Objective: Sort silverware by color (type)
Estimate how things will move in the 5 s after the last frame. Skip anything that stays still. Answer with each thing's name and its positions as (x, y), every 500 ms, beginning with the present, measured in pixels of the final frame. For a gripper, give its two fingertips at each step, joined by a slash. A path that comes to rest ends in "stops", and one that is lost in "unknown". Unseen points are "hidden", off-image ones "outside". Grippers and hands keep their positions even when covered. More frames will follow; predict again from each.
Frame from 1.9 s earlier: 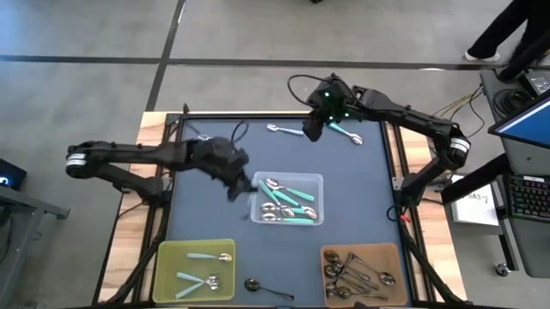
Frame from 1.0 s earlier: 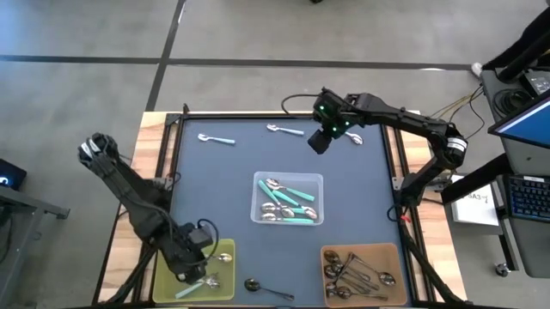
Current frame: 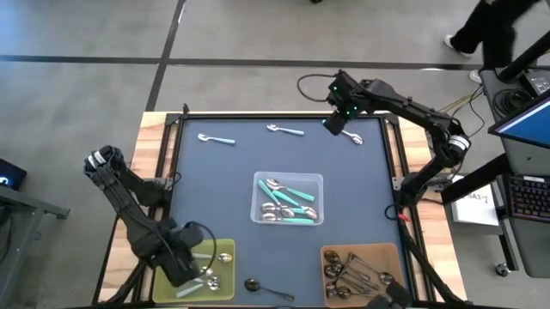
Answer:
teal handled spoon: (343, 131) (343, 131) (343, 131) (343, 131) (333, 125) (309, 118) (290, 118) (281, 120) (279, 120) (278, 121) (286, 147)
robot's left gripper: (183, 249)/(187, 256) (217, 195)/(223, 200) (222, 167)/(229, 171) (231, 155)/(238, 158) (240, 137)/(247, 140) (269, 130)/(272, 131) (266, 114)/(272, 116) (267, 110)/(274, 112) (269, 109)/(272, 110) (271, 111)/(273, 112) (282, 132)/(283, 133)
robot's right gripper: (336, 118)/(341, 113) (345, 129)/(349, 125) (338, 129)/(341, 126) (335, 131)/(337, 128) (327, 124)/(328, 123) (306, 115)/(307, 113) (281, 120)/(282, 118) (277, 117)/(278, 116) (273, 117)/(273, 115) (274, 121)/(276, 114) (297, 115)/(299, 106)

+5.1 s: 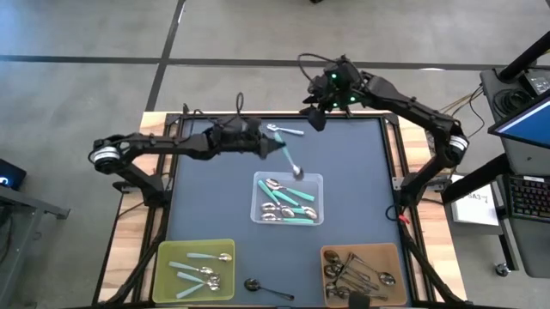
teal handled spoon: (288, 155) (276, 179) (275, 189) (276, 196) stops
light blue handled spoon: (285, 130) (285, 130) (285, 130) (285, 130) (285, 130) (285, 130) (285, 130) (285, 130) (285, 130) (288, 131) (283, 111)
robot's left gripper: (285, 142)/(285, 142) (278, 173)/(278, 173) (273, 174)/(273, 176) (285, 167)/(285, 173) (289, 164)/(289, 170) (282, 166)/(283, 171) (273, 161)/(274, 166) (266, 157)/(268, 162) (260, 158)/(263, 163) (261, 157)/(265, 161) (264, 149)/(267, 151)
robot's right gripper: (300, 112)/(303, 104) (305, 117)/(309, 110) (318, 128)/(322, 122) (322, 126)/(326, 118) (323, 127)/(326, 119) (306, 135)/(309, 128) (298, 133)/(301, 126) (297, 136)/(300, 130) (298, 133)/(299, 129) (300, 135)/(301, 134) (296, 118)/(296, 117)

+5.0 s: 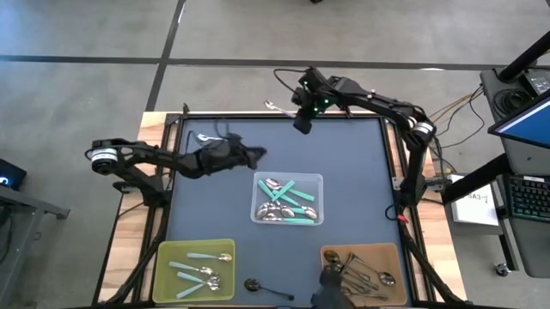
light blue handled spoon: (283, 111) (259, 114) (252, 115) (253, 116) (250, 128) (231, 183) (213, 237) (198, 281) stops
robot's left gripper: (264, 149)/(267, 151) (259, 121)/(263, 122) (258, 115)/(262, 116) (262, 116)/(262, 116) (261, 121)/(261, 121) (246, 201)/(246, 201) (193, 267)/(194, 267) (186, 274)/(187, 276) (215, 243)/(216, 245) (219, 209)/(220, 212) (207, 181)/(209, 183)
robot's right gripper: (296, 118)/(296, 117) (272, 121)/(272, 120) (266, 123)/(267, 121) (267, 123)/(267, 121) (286, 131)/(287, 122) (299, 122)/(303, 113) (300, 131)/(304, 124) (295, 137)/(299, 130) (257, 134)/(260, 127) (241, 137)/(244, 131) (259, 132)/(262, 125)

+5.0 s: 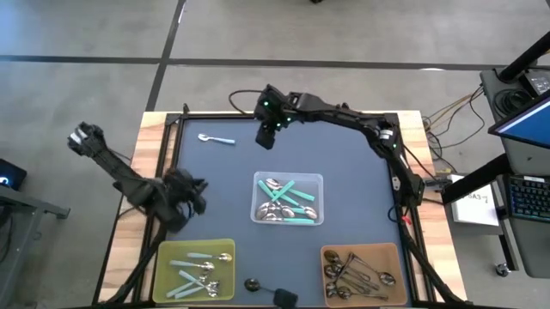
light blue handled spoon: (217, 139) (217, 139) (217, 139) (217, 139) (217, 139) (217, 139) (217, 139) (217, 139) (217, 140) (218, 146) (221, 156)
robot's left gripper: (207, 181)/(209, 183) (212, 160)/(214, 163) (216, 143)/(218, 145) (217, 142)/(219, 146) (217, 139)/(219, 145) (216, 137)/(217, 143) (223, 135)/(224, 141) (230, 138)/(231, 143) (228, 140)/(229, 145) (229, 142)/(229, 143) (236, 140)/(237, 140)
robot's right gripper: (259, 132)/(262, 125) (283, 130)/(287, 123) (289, 128)/(293, 120) (294, 119)/(298, 112) (298, 107)/(302, 100) (298, 109)/(302, 102) (300, 117)/(304, 110) (303, 114)/(307, 107) (305, 108)/(308, 101) stops

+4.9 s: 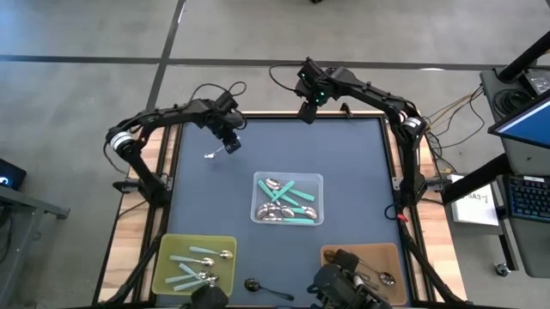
light blue handled spoon: (223, 148) (214, 191) (206, 230) (203, 253) (200, 276) hidden hidden hidden (206, 276) stops
robot's left gripper: (234, 141)/(235, 142) (236, 168)/(237, 169) (223, 230)/(223, 231) (216, 263)/(217, 266) (227, 257)/(230, 267) (240, 254)/(243, 264) (228, 263)/(231, 274) (215, 267)/(216, 278) (205, 267)/(206, 278) (198, 269)/(198, 280) (194, 264)/(194, 275)
robot's right gripper: (306, 108)/(310, 101) (310, 112)/(314, 106) (306, 128)/(310, 121) (298, 165)/(301, 156) (298, 204)/(299, 195) (291, 238)/(292, 228) (275, 265)/(277, 255) (268, 274)/(272, 266) (254, 290)/(258, 280) (258, 290)/(263, 281) (262, 285)/(266, 277)

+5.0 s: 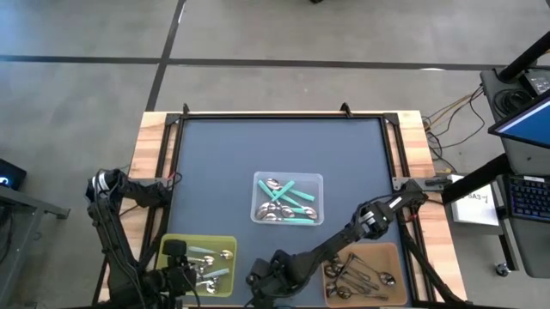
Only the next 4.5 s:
black metal spoon: (267, 287) (273, 279) (277, 281) hidden hidden (349, 277) stops
robot's left gripper: (194, 264)/(194, 275) (195, 261)/(195, 272) (195, 260)/(195, 271) (198, 256)/(198, 266) (210, 229)/(213, 239) (220, 196)/(225, 204) (220, 185)/(226, 193) (217, 178)/(223, 186) (201, 159)/(207, 166) (195, 151)/(201, 157)
robot's right gripper: (262, 285)/(266, 277) (268, 273)/(270, 270) (271, 266)/(271, 266) (302, 258)/(302, 258) (337, 267)/(337, 267) (348, 252)/(348, 251) (352, 270)/(354, 265) (350, 237)/(351, 230) (344, 216)/(345, 211) (336, 202)/(338, 197)

